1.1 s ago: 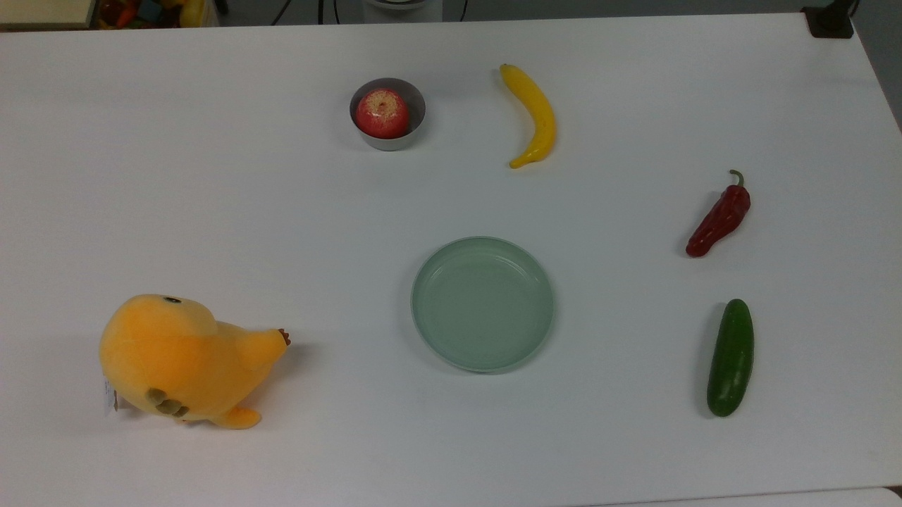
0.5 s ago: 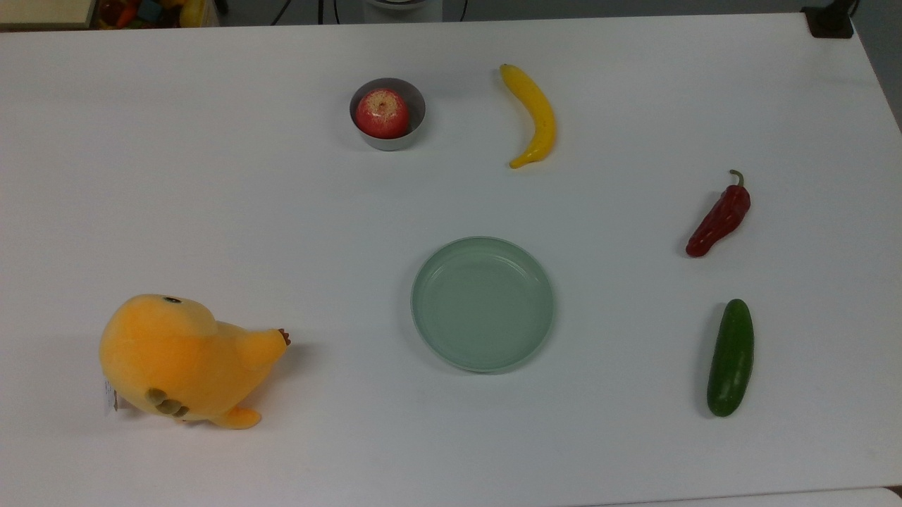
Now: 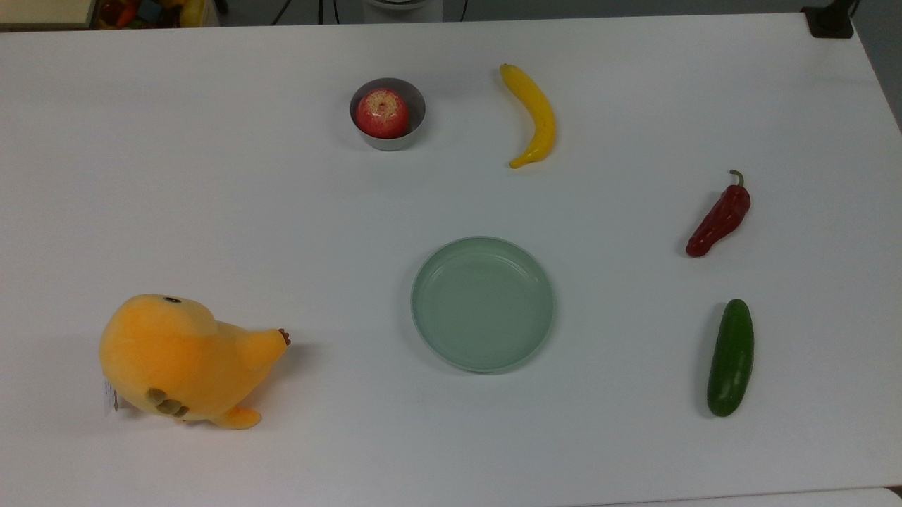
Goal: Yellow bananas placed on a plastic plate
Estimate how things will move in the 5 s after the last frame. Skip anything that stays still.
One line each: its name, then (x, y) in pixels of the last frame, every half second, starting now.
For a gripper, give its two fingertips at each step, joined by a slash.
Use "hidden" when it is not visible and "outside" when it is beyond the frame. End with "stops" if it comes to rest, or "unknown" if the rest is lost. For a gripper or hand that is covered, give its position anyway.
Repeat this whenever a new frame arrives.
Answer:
gripper: outside outside outside outside outside (446, 2)/outside (498, 37)/(561, 28) (506, 75)/(562, 67) (508, 97)/(560, 90) (515, 106)/(539, 103) (523, 105)/(542, 102)

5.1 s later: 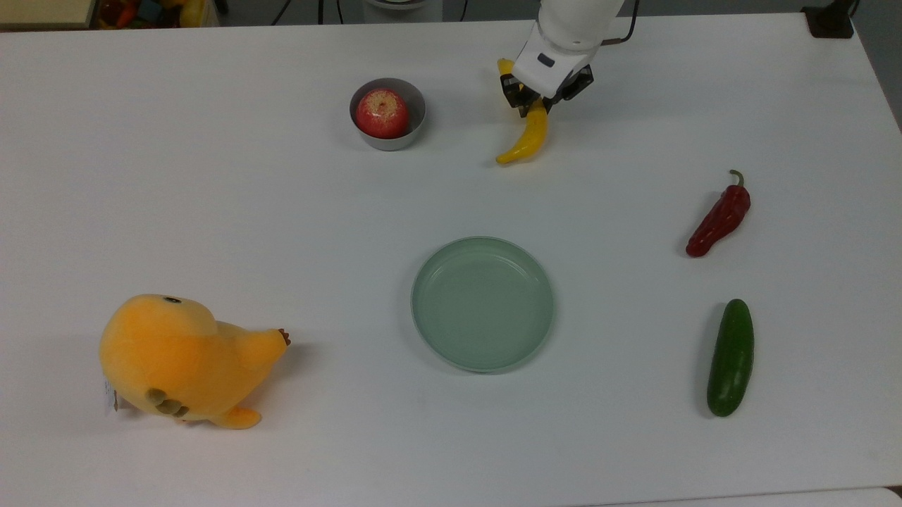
yellow banana: (528, 115) (543, 73) (528, 99) (485, 197) (471, 255) (475, 281) (483, 292) (483, 301) (478, 310) stops
gripper: (523, 102)/(542, 99) (537, 63)/(559, 61) (532, 70)/(557, 69) (479, 195)/(505, 195) (468, 244)/(494, 245) (472, 276)/(497, 276) (479, 282)/(504, 282) (476, 288)/(506, 287) (451, 285)/(518, 283) (443, 282)/(512, 282) (353, 193)/(428, 203)

